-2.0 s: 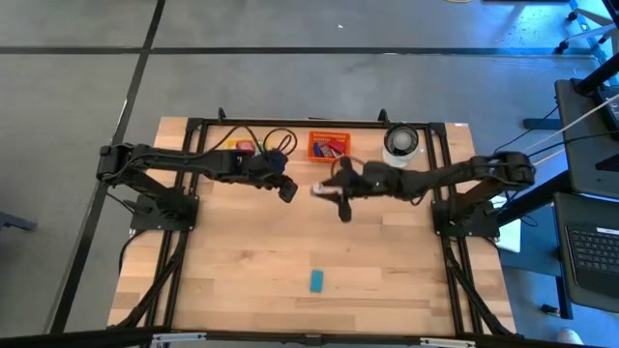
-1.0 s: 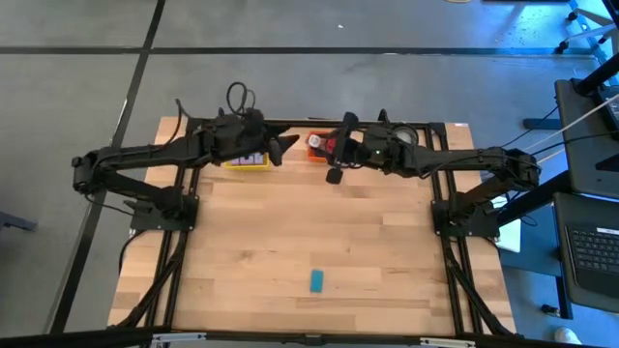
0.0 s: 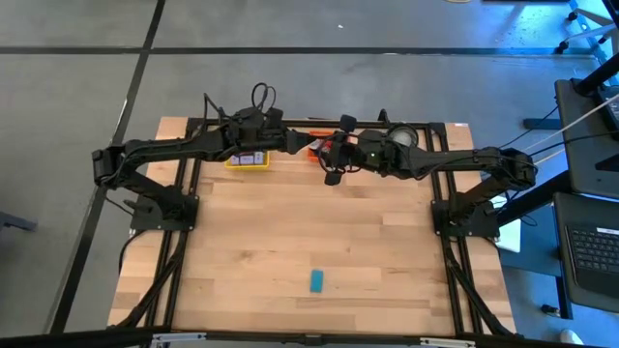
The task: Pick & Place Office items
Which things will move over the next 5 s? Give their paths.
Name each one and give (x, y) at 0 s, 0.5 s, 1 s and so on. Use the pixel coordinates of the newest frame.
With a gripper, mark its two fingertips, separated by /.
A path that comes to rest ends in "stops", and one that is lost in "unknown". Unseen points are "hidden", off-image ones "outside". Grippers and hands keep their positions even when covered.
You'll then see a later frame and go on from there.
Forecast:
small white bottle: (314, 143) (315, 141) (315, 139) (314, 136) (311, 131) (311, 127) (310, 126) (310, 126) hidden hidden hidden
robot's left gripper: (309, 137)/(316, 139) (310, 137)/(315, 139) (311, 136)/(313, 137) (309, 133)/(312, 135) (305, 131)/(308, 133) (307, 131)/(308, 130) (308, 129)/(308, 128) (308, 128)/(308, 127) (300, 118)/(300, 117) (250, 135)/(258, 137) (242, 141)/(250, 144)
robot's right gripper: (311, 146)/(314, 136) (313, 142)/(316, 133) (313, 143)/(317, 132) (314, 141)/(317, 132) (309, 136)/(312, 127) (307, 134)/(310, 124) (307, 132)/(310, 122) (307, 133)/(311, 121) (313, 133)/(320, 115) (329, 156)/(337, 142) (329, 156)/(337, 144)

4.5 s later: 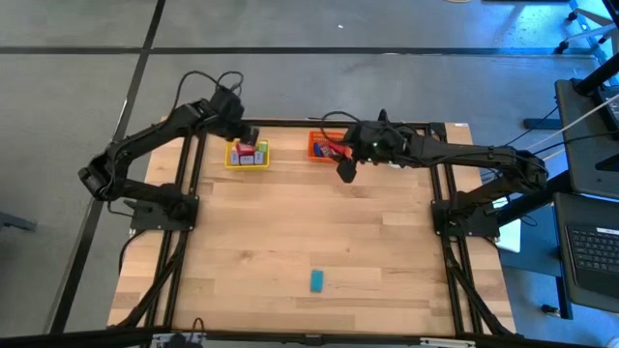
robot's left gripper: (250, 135)/(258, 137) (242, 141)/(250, 144) (245, 143)/(254, 147) (270, 157)/(275, 158) (281, 171)/(281, 173) (282, 190)/(283, 194) (278, 211)/(277, 216) (271, 230)/(268, 237) (266, 239)/(263, 248) (271, 212)/(272, 219) (270, 197)/(272, 203)
robot's right gripper: (329, 156)/(337, 142) (329, 156)/(337, 144) (329, 156)/(337, 144) (328, 169)/(334, 158) (327, 197)/(329, 183) (333, 258)/(329, 242) (317, 277)/(317, 259) (310, 264)/(320, 254) (324, 294)/(317, 275) (330, 292)/(316, 280) (328, 289)/(313, 279)

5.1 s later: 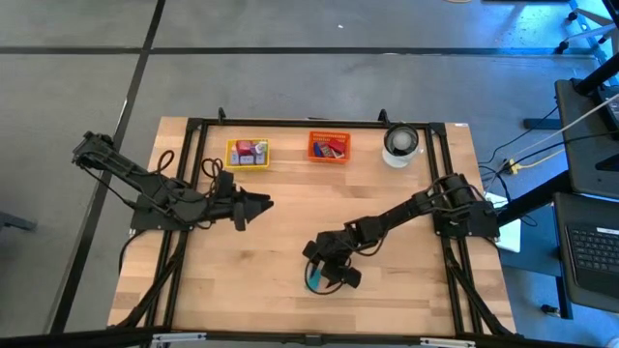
teal rectangular eraser: (314, 279) (313, 277) (311, 277) (310, 251) (314, 206) (322, 158) (327, 139) (327, 144) stops
robot's left gripper: (270, 197)/(273, 203) (276, 206)/(280, 212) (277, 207)/(281, 212) (278, 207)/(281, 211) (274, 193)/(279, 197) (254, 158)/(262, 160) (264, 136)/(274, 141) (263, 115)/(272, 122) (260, 106)/(269, 112) (255, 103)/(264, 108) (263, 116)/(270, 121)
robot's right gripper: (326, 288)/(311, 278) (320, 286)/(306, 276) (316, 282)/(306, 272) (321, 266)/(316, 258) (316, 214)/(314, 202) (323, 163)/(328, 152) (328, 146)/(334, 140) (325, 148)/(332, 143) (329, 136)/(341, 128) (374, 143)/(380, 128) (412, 165)/(410, 146)

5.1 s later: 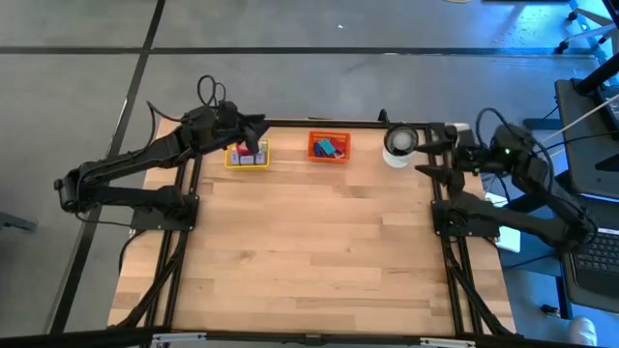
robot's left gripper: (264, 117)/(271, 122) (269, 117)/(275, 123) (272, 118)/(276, 125) (276, 125)/(276, 136) (262, 133)/(263, 143) (241, 146)/(241, 156) (236, 156)/(233, 165) stops
robot's right gripper: (414, 167)/(414, 149) (426, 174)/(423, 157) (424, 177)/(421, 160) (405, 186)/(405, 170) (394, 191)/(394, 177) stops

